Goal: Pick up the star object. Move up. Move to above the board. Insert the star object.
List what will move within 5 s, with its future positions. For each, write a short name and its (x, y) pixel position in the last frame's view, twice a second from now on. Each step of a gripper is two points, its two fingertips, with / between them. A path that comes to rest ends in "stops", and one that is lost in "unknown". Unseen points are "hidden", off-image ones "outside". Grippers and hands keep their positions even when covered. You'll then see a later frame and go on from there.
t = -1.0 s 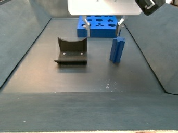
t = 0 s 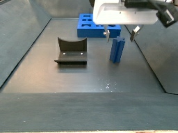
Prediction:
blue star peg: (117, 50) (117, 50) (123, 49) (123, 49) (122, 45) (120, 36) (118, 26) (112, 12) (107, 2) hidden hidden
gripper: (108, 41)/(129, 41) (112, 47)/(132, 46) (119, 52)/(127, 52) (119, 52)/(128, 52) (119, 52)/(128, 51) (119, 44)/(128, 44) (112, 30)/(122, 30) (106, 11)/(118, 12) outside outside outside

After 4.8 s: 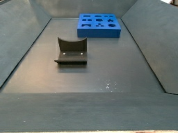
blue star peg: hidden hidden hidden hidden hidden hidden (108, 4) (109, 6) (110, 10) (111, 11) (112, 13)
gripper: outside outside outside outside outside outside (104, 3)/(111, 3) (107, 8)/(114, 8) (106, 12)/(113, 12) (108, 13)/(114, 13) (108, 14)/(115, 13)

